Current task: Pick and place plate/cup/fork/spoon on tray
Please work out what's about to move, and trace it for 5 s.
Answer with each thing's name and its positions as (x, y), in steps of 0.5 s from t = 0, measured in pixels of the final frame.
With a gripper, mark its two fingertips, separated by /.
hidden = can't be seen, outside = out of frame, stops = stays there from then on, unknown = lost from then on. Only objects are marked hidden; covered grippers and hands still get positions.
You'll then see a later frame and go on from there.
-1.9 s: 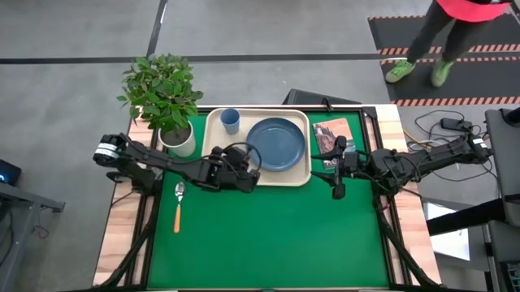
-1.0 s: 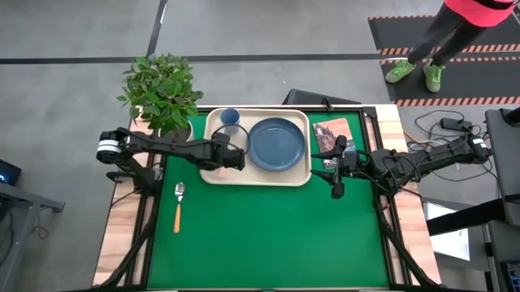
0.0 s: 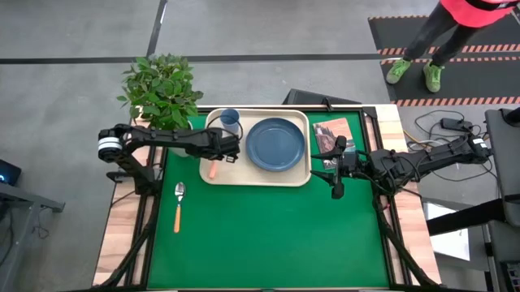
robot's left gripper: (214, 151)/(217, 151) (214, 150)/(218, 150) (223, 148)/(224, 149) (219, 153)/(219, 153) (218, 148)/(218, 148) (222, 148)/(223, 149) (232, 171)/(232, 172) (189, 207)/(190, 207) (177, 205)/(177, 205) (175, 203)/(181, 205) (179, 205)/(182, 206)

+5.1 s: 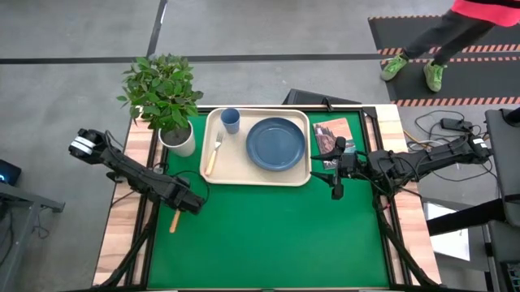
spoon with orange wooden handle: (180, 208) (193, 206) (206, 204) (218, 199) (221, 181) (225, 162) (226, 155) stops
robot's left gripper: (180, 206)/(182, 206) (184, 207)/(185, 208) (199, 209)/(200, 210) (220, 195)/(222, 195) (227, 168)/(229, 168) (223, 152)/(225, 153) (226, 151)/(227, 151) (224, 149)/(227, 150) (223, 152)/(227, 153) (228, 167)/(230, 170) (232, 173)/(232, 173)
robot's right gripper: (310, 171)/(311, 159) (310, 171)/(311, 159) (310, 171)/(311, 159) (310, 171)/(311, 159) (310, 171)/(311, 159) (310, 171)/(311, 159) (310, 171)/(311, 159) (310, 171)/(311, 159) (310, 172)/(311, 159) (311, 174)/(312, 161) (324, 175)/(324, 162)

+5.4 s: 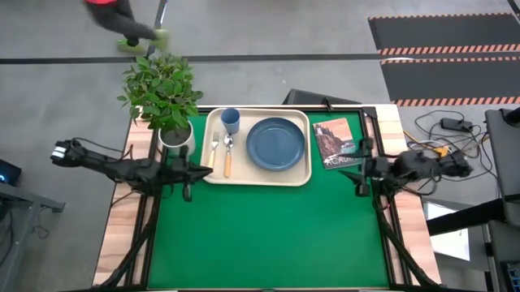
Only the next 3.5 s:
robot's left gripper: (214, 170)/(214, 170) (205, 175)/(205, 175) (205, 173)/(205, 173) (208, 176)/(208, 176) (211, 179)/(211, 179) (213, 181)/(213, 181) stops

